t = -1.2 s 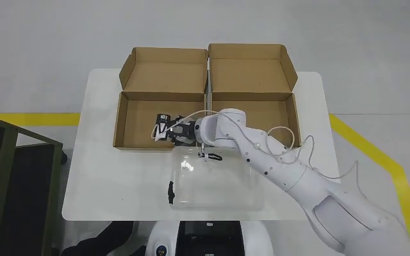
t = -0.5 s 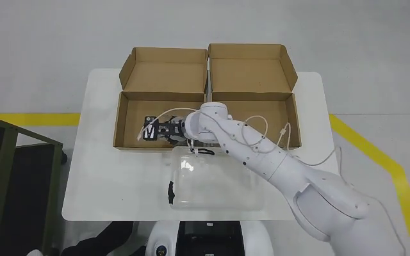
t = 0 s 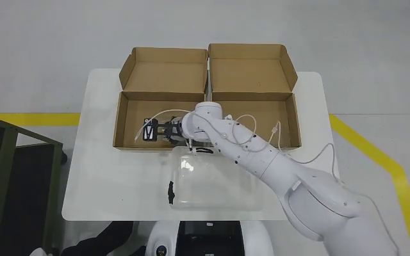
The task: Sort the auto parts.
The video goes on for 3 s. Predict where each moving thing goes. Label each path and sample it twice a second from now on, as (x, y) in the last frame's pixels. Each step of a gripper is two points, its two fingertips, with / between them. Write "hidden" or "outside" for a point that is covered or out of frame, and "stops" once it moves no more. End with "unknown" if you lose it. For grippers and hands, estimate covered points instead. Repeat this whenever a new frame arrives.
robot's right gripper: (164, 140)/(165, 125) (156, 134)/(159, 109) (159, 138)/(170, 95) (198, 130)/(222, 86) (249, 130)/(284, 96) (271, 144)/(310, 118) (277, 150)/(315, 126)

